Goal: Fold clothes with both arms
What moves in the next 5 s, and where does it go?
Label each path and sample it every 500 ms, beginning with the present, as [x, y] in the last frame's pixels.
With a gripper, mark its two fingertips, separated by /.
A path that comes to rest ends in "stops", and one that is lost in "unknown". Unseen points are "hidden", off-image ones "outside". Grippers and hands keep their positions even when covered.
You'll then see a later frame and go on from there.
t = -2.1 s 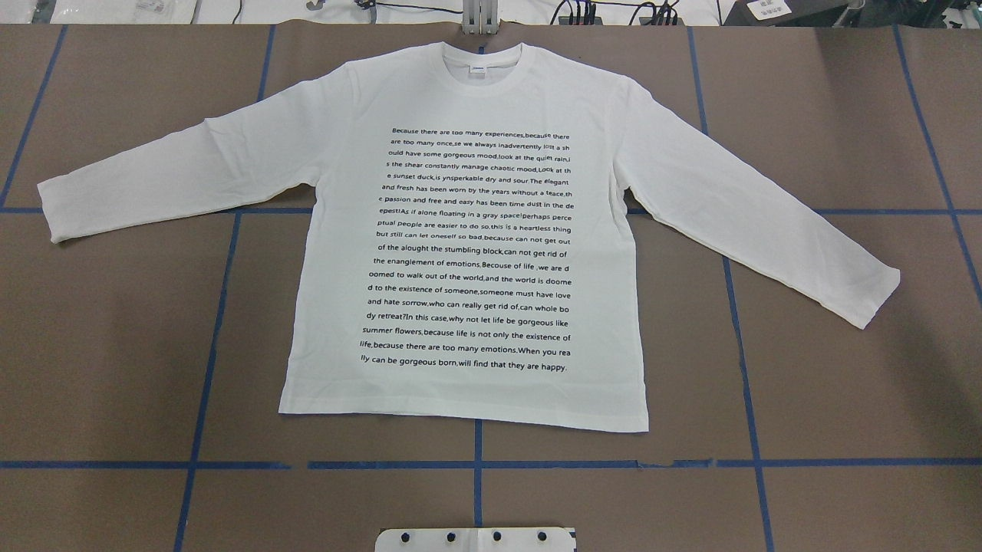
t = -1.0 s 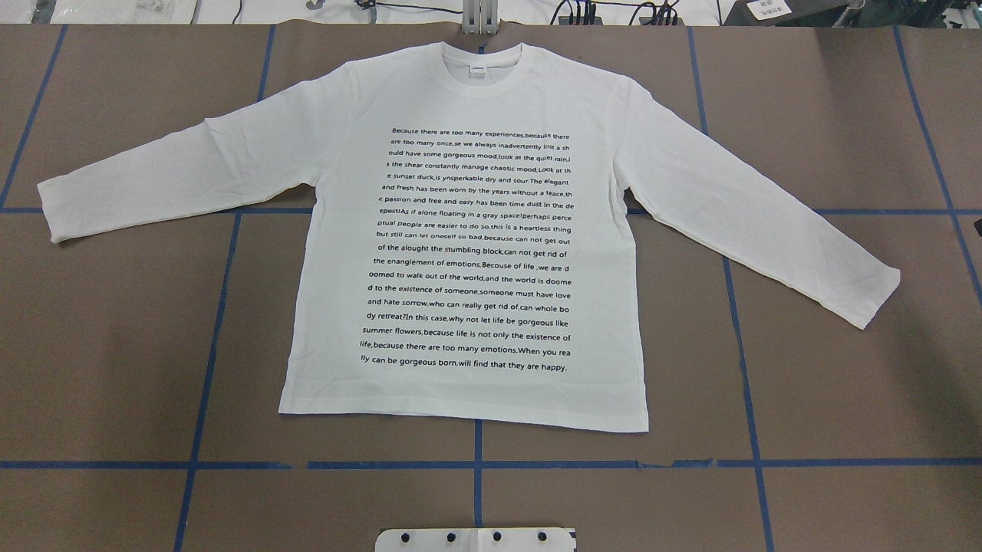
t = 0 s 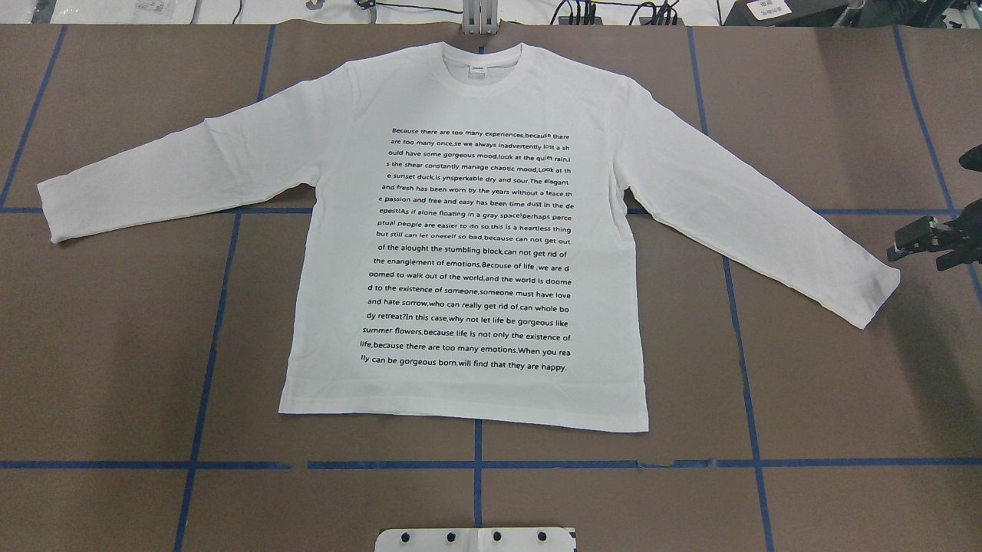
white long-sleeved shirt: [471, 227] [471, 227] [471, 227] [471, 227] [466, 226] [457, 225] [449, 226] stops
robot's right gripper: [889, 258]/[935, 265] [875, 271]/[917, 280] [881, 276]/[899, 280] [875, 266]/[876, 266] [778, 194]/[780, 195] [624, 120]/[625, 121] [480, 58]/[481, 59] [386, 129]/[388, 130] [372, 159]/[373, 160] [352, 150]/[369, 163] [367, 110]/[415, 153]

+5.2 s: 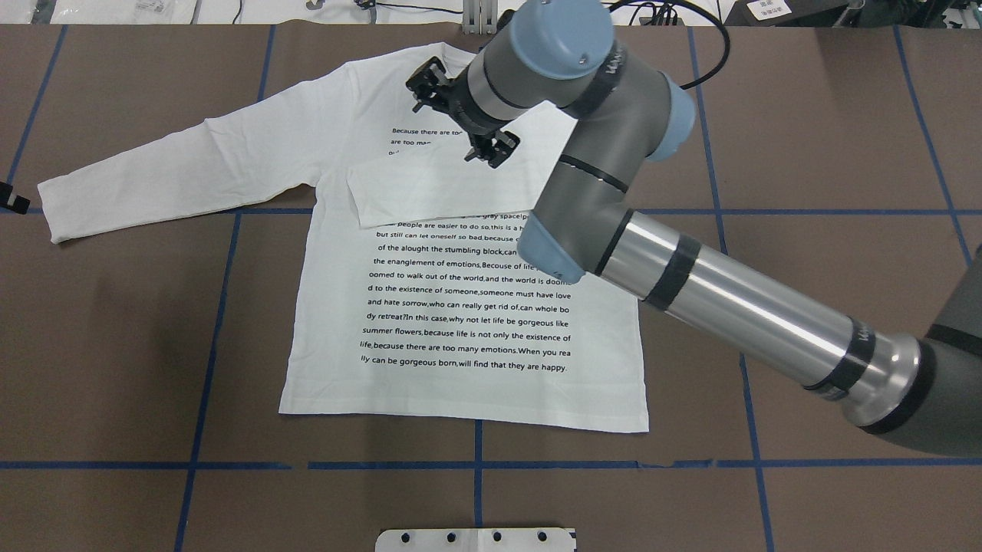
white long-sleeved shirt: [445, 230] [445, 230] [445, 230] [445, 230] [445, 230] [445, 230] [445, 230] [447, 230] [458, 232] [469, 234] [474, 236]
robot's left gripper: outside/[25, 208] [15, 222]/[58, 226] [52, 242]/[87, 244] [52, 244]/[84, 246] [43, 237]/[74, 240] [53, 237]/[67, 238] [62, 236]/[62, 236] [108, 180]/[108, 180] [286, 108]/[286, 108] [500, 101]/[501, 101] [585, 154]/[585, 154]
robot's right gripper: [420, 108]/[467, 152] [516, 92]/[558, 140] [533, 96]/[574, 144] [534, 98]/[575, 145] [533, 98]/[574, 146] [534, 98]/[576, 146] [536, 98]/[578, 146] [565, 102]/[606, 151] [642, 83]/[682, 132] [697, 83]/[738, 129] [708, 87]/[748, 133]

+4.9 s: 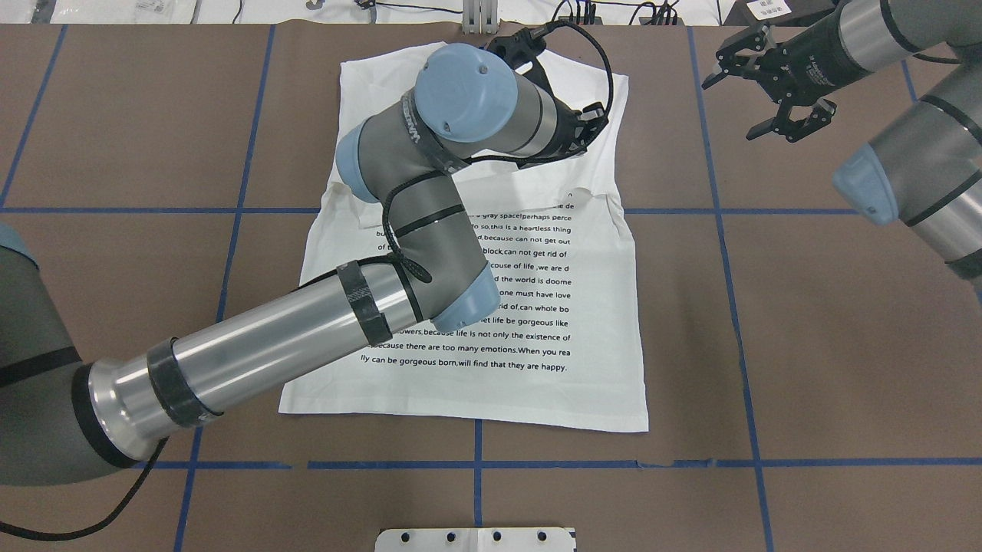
robot's left gripper: [581, 147]/[581, 147] [595, 180]/[595, 180] [577, 188]/[616, 173] [497, 186]/[543, 176] [387, 185]/[431, 182] [364, 185]/[407, 184] [364, 188]/[407, 186] [363, 189]/[406, 187] [358, 192]/[402, 189] [315, 252]/[357, 243] [267, 345]/[308, 334]
robot's right gripper: [706, 86]/[747, 133] [717, 92]/[757, 138] [712, 96]/[753, 142] [663, 191]/[709, 228] [603, 340]/[654, 372] [608, 397]/[649, 427] [622, 411]/[660, 442] [629, 421]/[649, 438] [639, 430]/[639, 430] stops

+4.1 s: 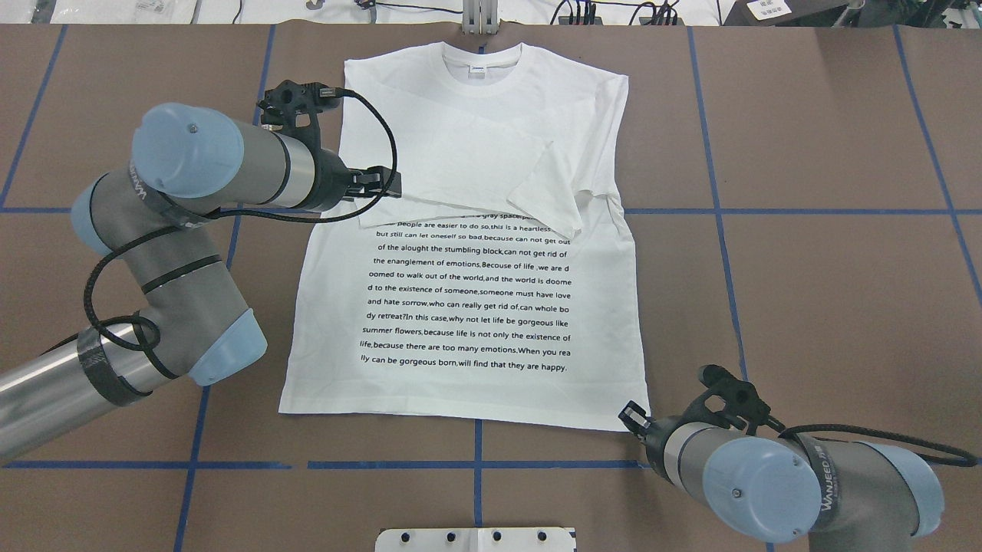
white long-sleeved shirt: [474, 238] [474, 238] [474, 238] [474, 238] [474, 238] [474, 238] [474, 238] [479, 249] [486, 274] [492, 304] [489, 281]
robot's left gripper: [354, 196]/[397, 192] [296, 275]/[338, 267] [270, 362]/[311, 350] [277, 402]/[314, 390] [277, 406]/[309, 395] [278, 410]/[306, 400] [291, 410]/[298, 407] [301, 417]/[302, 416] [318, 458]/[319, 458] [327, 503]/[328, 502] [313, 463]/[315, 462]
robot's right gripper: [641, 430]/[641, 430] [644, 431]/[645, 431] [644, 432]/[645, 432] [645, 432]/[645, 432] [645, 432]/[645, 432] [644, 432]/[644, 432] [644, 432]/[644, 432] [650, 437]/[650, 437] [667, 469]/[667, 469] [688, 484]/[688, 484] [677, 434]/[677, 434]

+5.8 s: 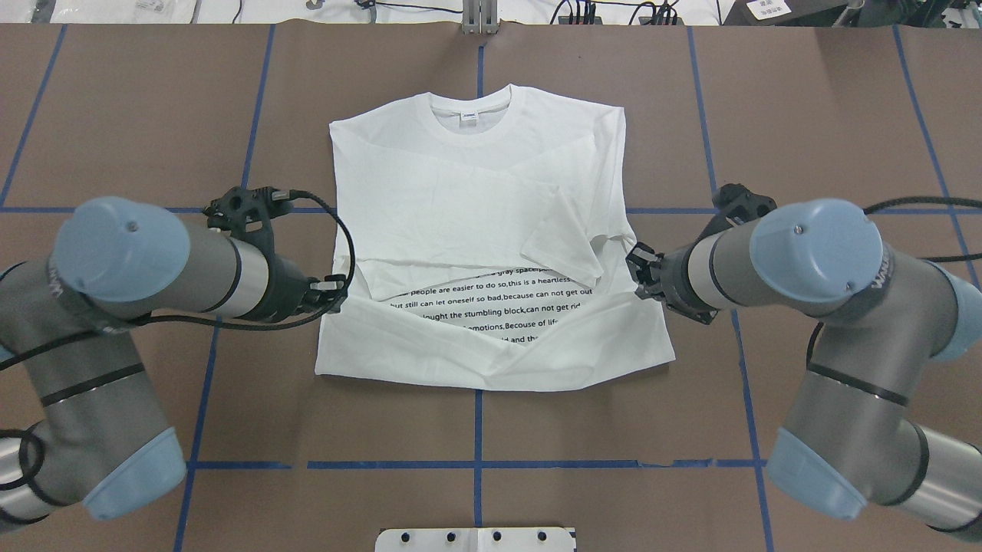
white long-sleeved shirt: [486, 244] [484, 210] [478, 197] [477, 191] stops
robot's left gripper: [340, 266]/[341, 266] [317, 179]/[318, 179] [310, 145]/[311, 145] [314, 137]/[315, 136] [323, 125]/[324, 125] [320, 123]/[327, 121] [311, 113]/[322, 110] [309, 119]/[322, 116] stops
robot's right gripper: [639, 247]/[639, 248] [631, 152]/[631, 152] [627, 111]/[627, 111] [630, 104]/[630, 104] [636, 103]/[637, 103] [629, 98]/[634, 101] [616, 100]/[648, 129] [631, 195]/[664, 233] [623, 233]/[653, 271] [624, 245]/[648, 275] [631, 257]/[632, 258]

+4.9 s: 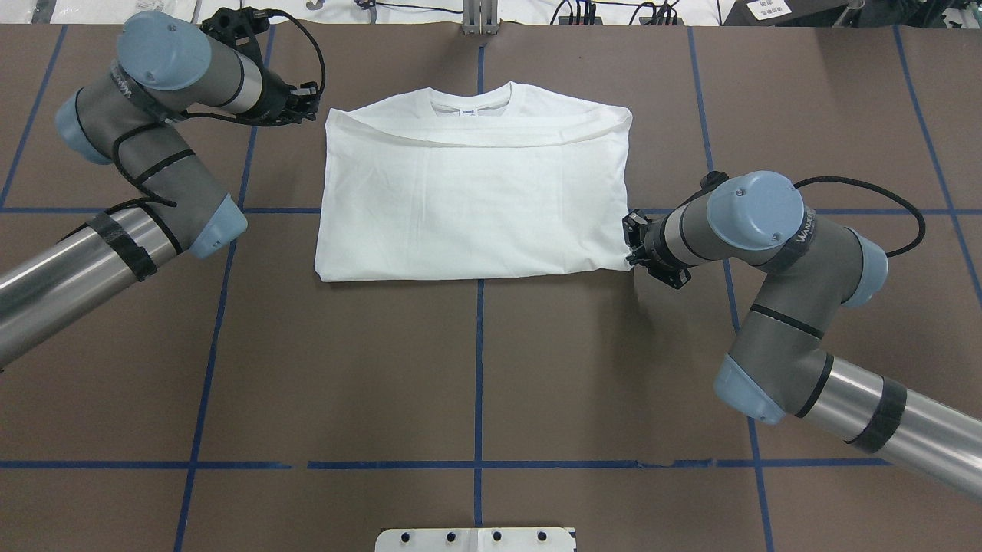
white long-sleeved shirt: [477, 186] [487, 195] [535, 250] [588, 344] [592, 356] [592, 356] [592, 356] [588, 352] [558, 328] [529, 303] [503, 282]
robot's left gripper: [303, 119]/[315, 116] [302, 118]/[315, 115] [317, 145]/[330, 140] [341, 195]/[359, 185] [356, 309]/[390, 288] [383, 358]/[416, 338] [391, 346]/[421, 328] [391, 340]/[411, 329] [389, 308]/[390, 308] [373, 192]/[374, 191] [402, 110]/[403, 109]
robot's right gripper: [631, 256]/[633, 259] [646, 264]/[646, 265] [680, 357]/[681, 358] [701, 541]/[704, 543] [681, 542]/outside [641, 362]/[698, 415] [633, 310]/[687, 362] [633, 308]/[686, 361] [633, 308]/[686, 361] [633, 307]/[686, 359] [624, 293]/[675, 345]

